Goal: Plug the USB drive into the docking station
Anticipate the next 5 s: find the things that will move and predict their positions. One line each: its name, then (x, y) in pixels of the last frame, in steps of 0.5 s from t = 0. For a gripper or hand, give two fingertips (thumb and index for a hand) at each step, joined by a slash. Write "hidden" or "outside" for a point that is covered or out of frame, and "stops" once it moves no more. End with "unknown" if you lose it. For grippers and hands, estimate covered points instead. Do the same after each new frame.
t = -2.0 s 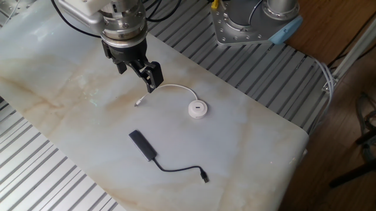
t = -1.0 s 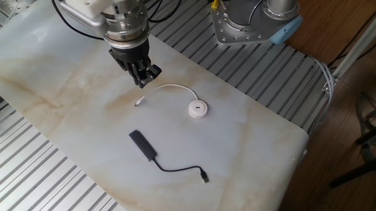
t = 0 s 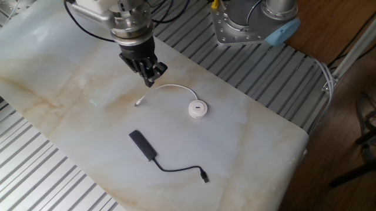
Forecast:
white round USB hub with cable: (189, 104) (189, 104) (193, 108) (211, 124) (221, 140) (217, 134) (212, 114) (207, 96) (209, 114) (220, 129) (217, 123)
hand on the right: outside outside outside (213, 141)/(211, 124) (216, 148)/(218, 136) (225, 152)/(218, 133) (213, 128)/(216, 112) (206, 106)/(212, 92) (210, 130)/(209, 113) (214, 127)/(217, 120) (210, 106)/(209, 99)
gripper: (151, 85)/(151, 85) (153, 90)/(153, 90) (145, 88)/(145, 88) (144, 88)/(144, 88) (145, 85)/(145, 84) (155, 91)/(155, 91) (157, 108)/(157, 107) (169, 110)/(168, 110) (176, 108)/(168, 103) (173, 103)/(160, 97) (173, 105)/(160, 99)

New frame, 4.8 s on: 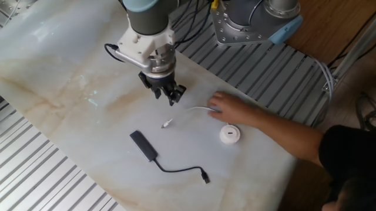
white round USB hub with cable: (220, 129) (213, 115) (217, 111) (227, 114) (233, 115) (224, 110) (215, 110) (210, 110) stops
black docking station with cable: (154, 154) (154, 154) (155, 155) (156, 156) (157, 157) (156, 156) (161, 152) stops
hand on the left: outside (162, 166)/(156, 172) (162, 167)/(157, 172) (163, 169)/(158, 173) (163, 170)/(159, 173) (163, 169)/(159, 172) (171, 161)/(167, 163) (174, 158)/(170, 159) stops
hand on the right: (209, 113)/(209, 105) (210, 95)/(209, 91) (212, 93)/(211, 92) (214, 101)/(214, 103) (215, 106)/(216, 109) (214, 93)/(215, 97) (210, 87)/(210, 91) (204, 87)/(204, 91) stops
gripper: (173, 103)/(159, 97) (173, 109)/(160, 103) (172, 111)/(161, 105) (171, 109)/(159, 103) (170, 109)/(159, 103) (169, 109)/(158, 103) (168, 109)/(157, 103) (168, 109)/(156, 103) (168, 109)/(157, 103) (167, 110)/(159, 105) (166, 110)/(159, 106)

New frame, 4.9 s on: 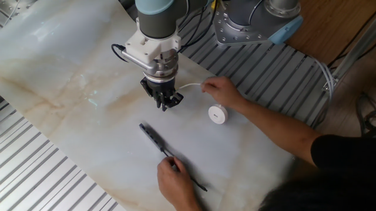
white round USB hub with cable: (209, 109) (209, 109) (209, 110) (209, 110) (208, 110) (207, 106) (205, 104) (203, 105) (201, 105) stops
black docking station with cable: (162, 149) (162, 149) (162, 149) (162, 149) (162, 149) (166, 151) (170, 150) (175, 148) (177, 148) (173, 149) (170, 148)
hand on the left: (175, 158)/(170, 159) (175, 157)/(170, 159) (175, 157)/(170, 159) (175, 157)/(170, 159) (173, 157)/(169, 158) (177, 160)/(170, 156) (180, 162)/(172, 155) (180, 165)/(174, 156) (177, 165)/(173, 156) (171, 162)/(164, 156) (166, 158)/(160, 154)
hand on the right: (203, 87)/(203, 90) (202, 88)/(202, 91) (201, 88)/(201, 91) (201, 88)/(201, 91) (200, 88)/(200, 92) (190, 125)/(185, 124) (184, 148)/(176, 144) (184, 142)/(175, 134) (182, 133)/(176, 120) (183, 132)/(179, 125) (182, 131)/(177, 124)
gripper: (166, 110)/(160, 107) (167, 110)/(158, 105) (167, 109)/(159, 104) (167, 109)/(159, 104) (161, 106)/(161, 105) (159, 104)/(158, 104) (156, 104)/(155, 104) (152, 110)/(151, 110) (152, 110)/(152, 110) (158, 120)/(158, 120) (162, 122)/(161, 122)

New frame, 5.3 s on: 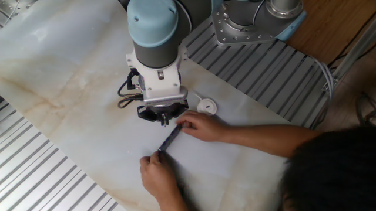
gripper: (165, 122)/(165, 122) (168, 123)/(168, 123) (166, 127)/(166, 127) (165, 129)/(165, 129) (166, 130)/(165, 130) stops

